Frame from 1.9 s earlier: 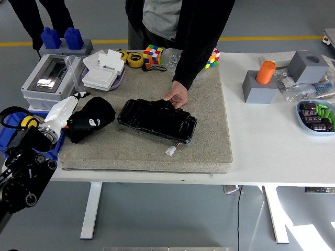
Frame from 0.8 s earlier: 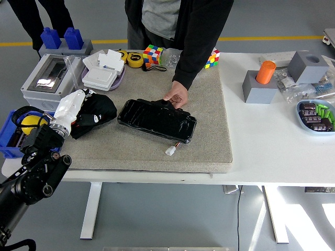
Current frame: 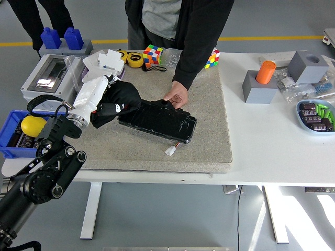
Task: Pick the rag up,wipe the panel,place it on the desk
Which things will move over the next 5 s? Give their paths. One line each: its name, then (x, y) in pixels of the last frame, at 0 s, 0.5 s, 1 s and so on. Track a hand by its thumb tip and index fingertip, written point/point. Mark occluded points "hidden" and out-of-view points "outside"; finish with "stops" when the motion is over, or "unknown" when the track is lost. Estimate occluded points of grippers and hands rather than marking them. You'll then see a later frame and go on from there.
black rag with red tag: (115, 102) (120, 108) (138, 113) (160, 124) (172, 129) (166, 125) (143, 113) (116, 102) (116, 105) (142, 113) (165, 125)
white and black robot hand: (127, 107)/(120, 80) (132, 113)/(126, 88) (149, 119)/(146, 94) (171, 132)/(173, 107) (183, 139)/(187, 113) (177, 133)/(180, 108) (155, 118)/(153, 94) (128, 105)/(121, 80) (129, 109)/(122, 85) (153, 119)/(149, 94) (176, 133)/(178, 107)

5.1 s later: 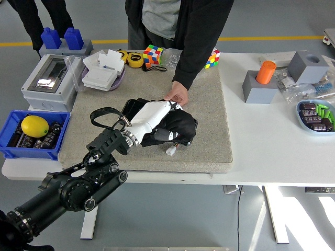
black rag with red tag: (170, 127) (168, 126) (155, 118) (130, 109) (110, 104) (126, 110) (158, 123) (174, 131) (166, 126) (141, 113) (113, 103)
white and black robot hand: (180, 135)/(183, 110) (179, 134)/(181, 109) (166, 124)/(166, 100) (141, 113)/(137, 88) (122, 107)/(114, 82) (137, 114)/(132, 90) (169, 129)/(170, 104) (184, 139)/(188, 114) (177, 133)/(179, 108) (153, 118)/(150, 94) (125, 105)/(117, 82)

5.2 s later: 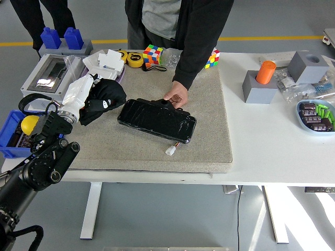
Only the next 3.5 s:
black rag with red tag: (102, 100) (91, 111) (89, 117) stops
white and black robot hand: (114, 101)/(104, 78) (102, 111)/(90, 89) (100, 111)/(85, 91) (86, 76)/(65, 59) (49, 70)/(29, 59) (45, 73)/(26, 64) (41, 70)/(23, 62) (34, 66)/(17, 58)

